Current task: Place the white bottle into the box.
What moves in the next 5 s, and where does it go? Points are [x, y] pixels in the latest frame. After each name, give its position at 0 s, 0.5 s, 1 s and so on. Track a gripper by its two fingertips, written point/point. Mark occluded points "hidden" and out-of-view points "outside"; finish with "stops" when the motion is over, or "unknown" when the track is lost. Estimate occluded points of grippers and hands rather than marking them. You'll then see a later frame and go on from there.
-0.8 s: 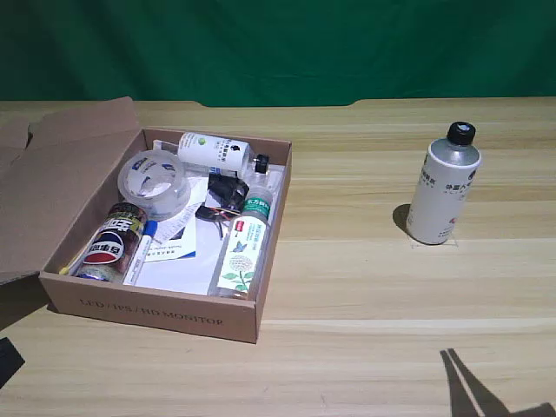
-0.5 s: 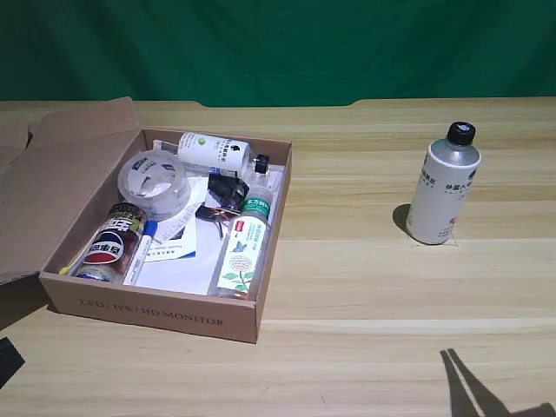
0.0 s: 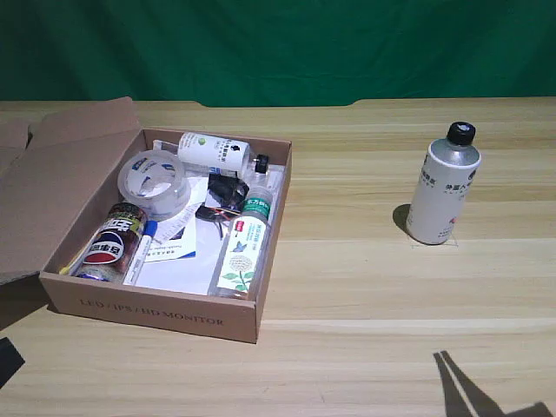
white bottle with black cap: [443, 187] [443, 187] [443, 187] [443, 187] [443, 187] [443, 186] [444, 184] [444, 183] [441, 182] [420, 167] [347, 148]
gripper: outside [516, 254]/[543, 244] [487, 223]/[549, 209] [466, 159]/[519, 154] [449, 136]/[495, 134] [440, 143]/[482, 141] [436, 144]/[478, 143] [442, 144]/[475, 142] [451, 141]/[471, 139] [430, 127]/[448, 124] [367, 81]/[382, 77]

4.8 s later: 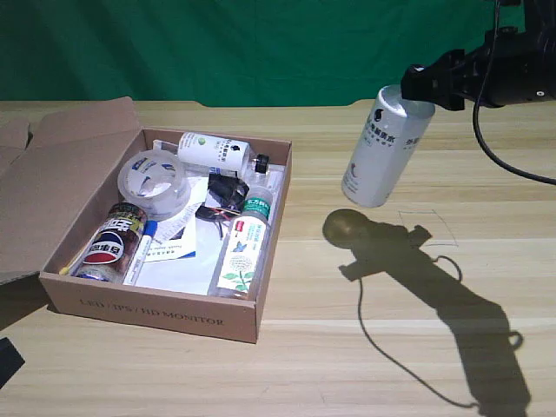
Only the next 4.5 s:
white bottle with black cap: [390, 141] [282, 158] [189, 179] [144, 209] [127, 232] [125, 237] [124, 239] stops
gripper: [408, 89]/[425, 85] [253, 76]/[271, 69] [203, 114]/[221, 108] [192, 111]/[230, 98] [224, 98]/[225, 98] outside [487, 27]/[488, 27] [508, 95]/[508, 95] [532, 118]/[532, 118] unknown

